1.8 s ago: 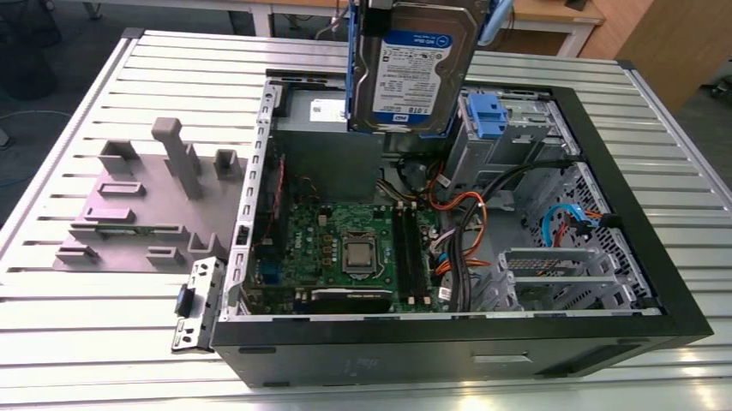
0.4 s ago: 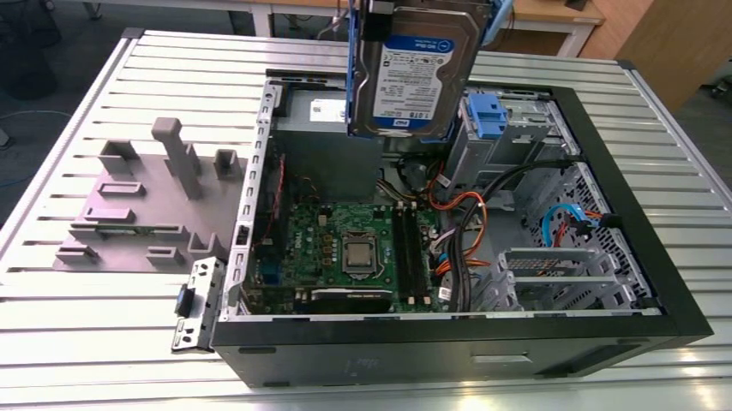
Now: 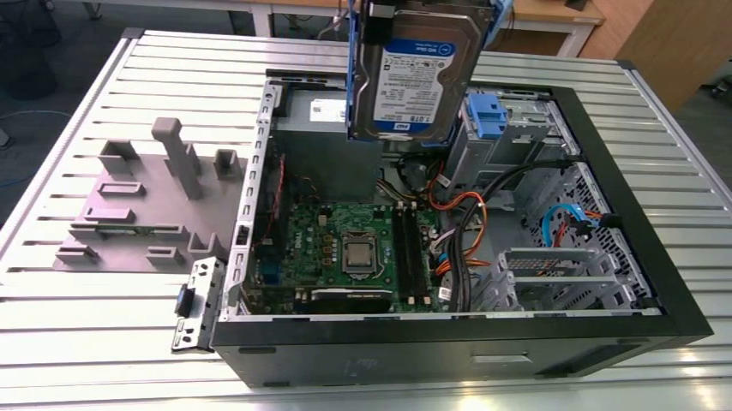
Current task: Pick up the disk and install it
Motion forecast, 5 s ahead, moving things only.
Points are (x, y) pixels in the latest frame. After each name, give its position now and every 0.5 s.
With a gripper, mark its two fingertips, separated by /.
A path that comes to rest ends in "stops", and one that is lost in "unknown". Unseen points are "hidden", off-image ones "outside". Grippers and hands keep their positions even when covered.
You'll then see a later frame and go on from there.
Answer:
hard disk in blue caddy: (414, 72) (416, 78) (418, 84) (420, 90) (421, 96) (423, 102) (424, 108) (426, 114) (430, 120) (434, 126) (441, 131)
black two-finger gripper: (377, 42)/(377, 30) (378, 48)/(378, 35) (379, 54)/(379, 40) (380, 60)/(380, 47) (380, 67)/(380, 53) (381, 74)/(381, 60) (381, 81)/(381, 67) (382, 88)/(382, 73) (386, 94)/(386, 79) (391, 100)/(390, 85) (398, 105)/(397, 90)

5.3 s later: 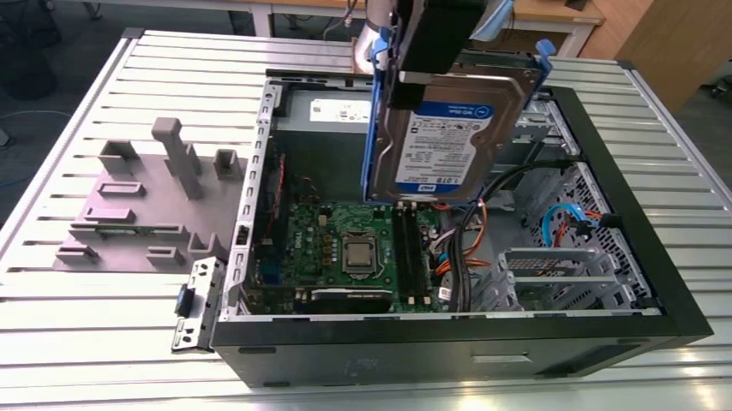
hard disk in blue caddy: (446, 132) (455, 134) (464, 135) (470, 137) (475, 143) (480, 150) (484, 156) (488, 163) (494, 168) (502, 171) (507, 172)
black two-finger gripper: (405, 106)/(404, 91) (416, 108)/(414, 93) (426, 110)/(423, 95) (431, 112)/(429, 97) (435, 119)/(433, 103) (440, 126)/(437, 110) (445, 134)/(442, 118) (449, 141)/(446, 125) (455, 148)/(451, 132) (464, 150)/(460, 134) (471, 151)/(467, 135)

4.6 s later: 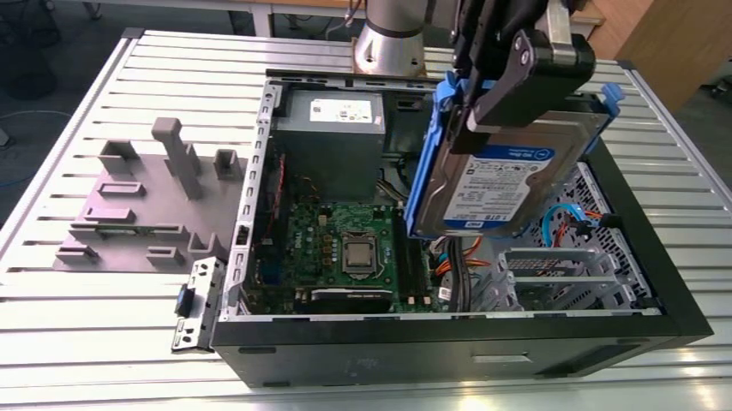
hard disk in blue caddy: (503, 171) (508, 172) (512, 173) (515, 173) (517, 174) (518, 175) (520, 176) (524, 178) (530, 181) (538, 184) (544, 188)
black two-finger gripper: (465, 151)/(462, 135) (472, 151)/(468, 135) (477, 152)/(472, 136) (479, 153)/(475, 137) (481, 153)/(477, 137) (483, 154)/(478, 138) (485, 155)/(480, 139) (490, 158)/(485, 142) (498, 162)/(493, 146) (507, 167)/(503, 150) (514, 171)/(510, 154)

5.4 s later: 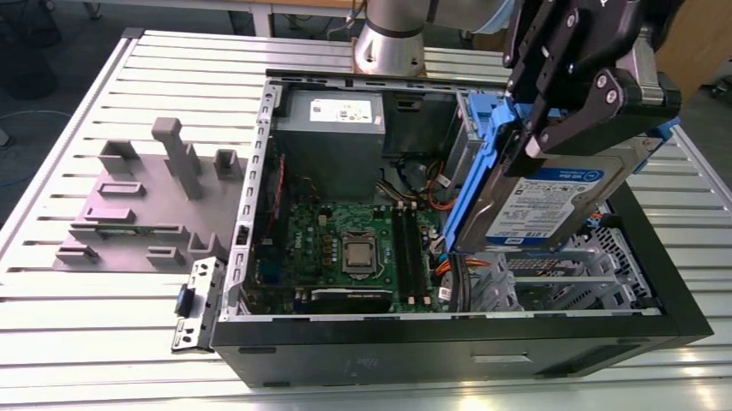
hard disk in blue caddy: (548, 192) (546, 195) (547, 195) (548, 195) (548, 195) (554, 196) (562, 198) (571, 199) (579, 201) (590, 203) (598, 204)
black two-finger gripper: (519, 175)/(515, 158) (516, 178)/(512, 161) (517, 179)/(513, 162) (518, 179)/(514, 162) (518, 179)/(514, 162) (527, 181)/(522, 164) (537, 182)/(532, 165) (548, 184)/(542, 167) (558, 186)/(552, 169) (572, 189)/(566, 171) (582, 191)/(575, 174)

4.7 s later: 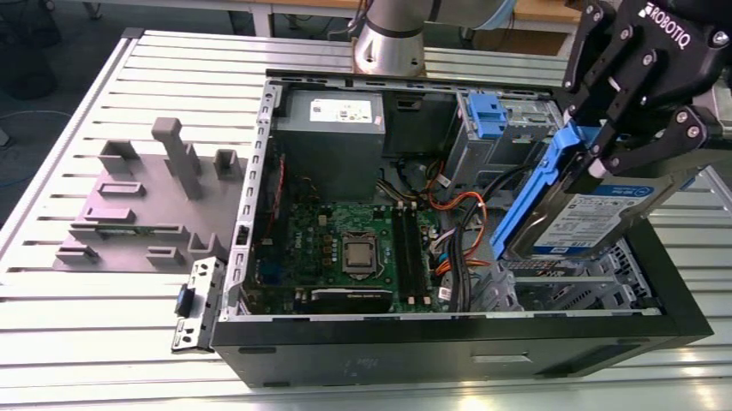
hard disk in blue caddy: (595, 203) (600, 205) (603, 207) (604, 209) (605, 210) (605, 212) (606, 213) stops
black two-finger gripper: (578, 190)/(571, 172) (585, 192)/(578, 175) (590, 195)/(583, 178) (591, 197)/(584, 180) (592, 198)/(585, 181) (593, 200)/(587, 183) (595, 202)/(588, 185) (597, 201)/(589, 184) stops

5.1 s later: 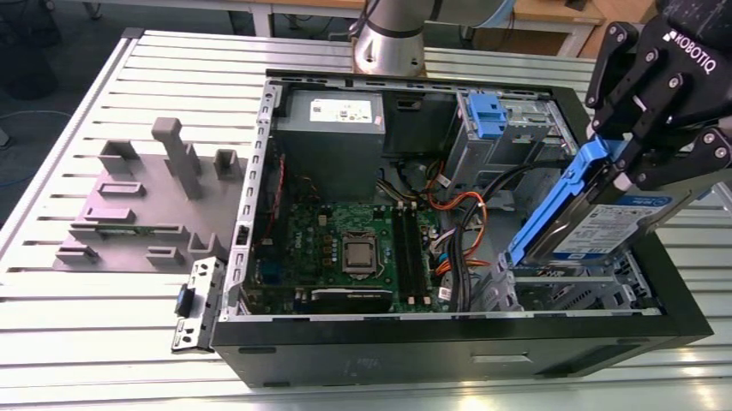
hard disk in blue caddy: (612, 213) (611, 215) (610, 218) (609, 219) (608, 221) (607, 223) (606, 224) (600, 229) (576, 250) (551, 271) (536, 283)
black two-finger gripper: (602, 202)/(594, 185) (600, 205)/(592, 188) (599, 207)/(591, 190) (599, 210)/(591, 192) (598, 212)/(590, 195) (596, 214)/(588, 197) (595, 216)/(587, 199) (594, 218)/(586, 199) (592, 222)/(581, 193) (589, 227)/(576, 187) (588, 229)/(573, 184)

